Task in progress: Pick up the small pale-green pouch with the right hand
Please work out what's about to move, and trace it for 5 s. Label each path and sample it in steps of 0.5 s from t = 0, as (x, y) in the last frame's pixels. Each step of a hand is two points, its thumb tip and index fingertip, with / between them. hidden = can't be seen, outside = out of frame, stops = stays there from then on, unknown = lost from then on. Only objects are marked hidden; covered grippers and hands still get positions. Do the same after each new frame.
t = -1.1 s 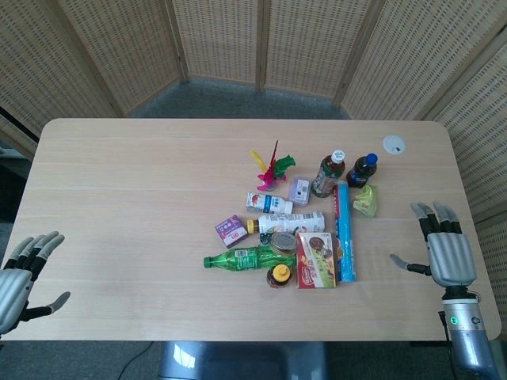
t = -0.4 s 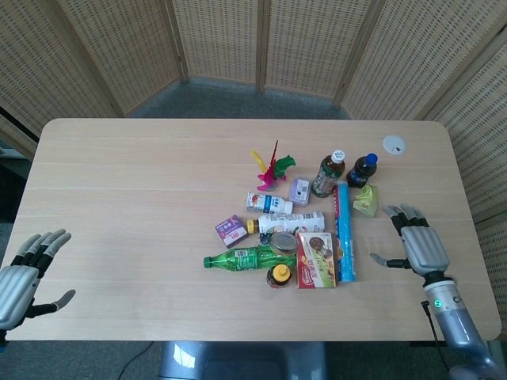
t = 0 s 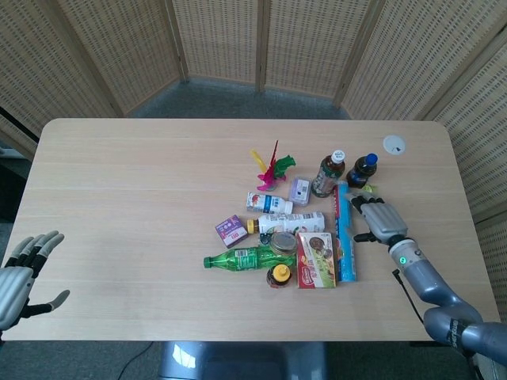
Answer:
small pale-green pouch: (365, 201) (365, 201) (365, 201) (366, 201) (366, 200) (370, 205) (378, 220) (379, 221) (379, 221) (379, 221) (383, 217)
left robot hand: (69, 291)/(63, 235) (71, 289)/(66, 234) (72, 289)/(67, 234) (79, 287)/(76, 232) (76, 289)/(71, 234) (72, 290)/(67, 235) (75, 289)/(71, 234) (75, 290)/(70, 236) (69, 292)/(63, 237) stops
right robot hand: (346, 229)/(345, 196) (340, 213)/(342, 183) (353, 218)/(356, 193) (375, 228)/(377, 200) (374, 220)/(376, 194) (365, 220)/(367, 194) (370, 241)/(374, 214) (384, 252)/(390, 222) (371, 239)/(378, 206) (364, 237)/(371, 206) (378, 227)/(375, 199)

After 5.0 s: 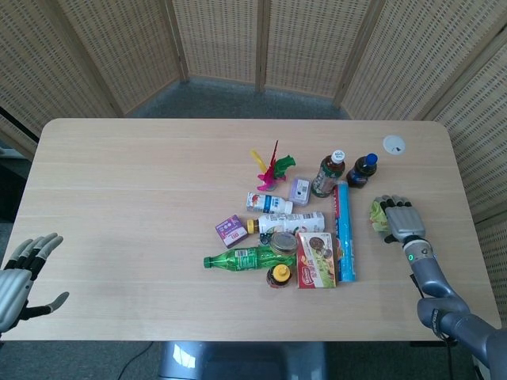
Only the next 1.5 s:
small pale-green pouch: (383, 217) (383, 224) (383, 209) (380, 185)
right robot hand: (378, 227)/(375, 199) (380, 225)/(375, 210) (383, 211)/(375, 196) (381, 189)/(372, 170)

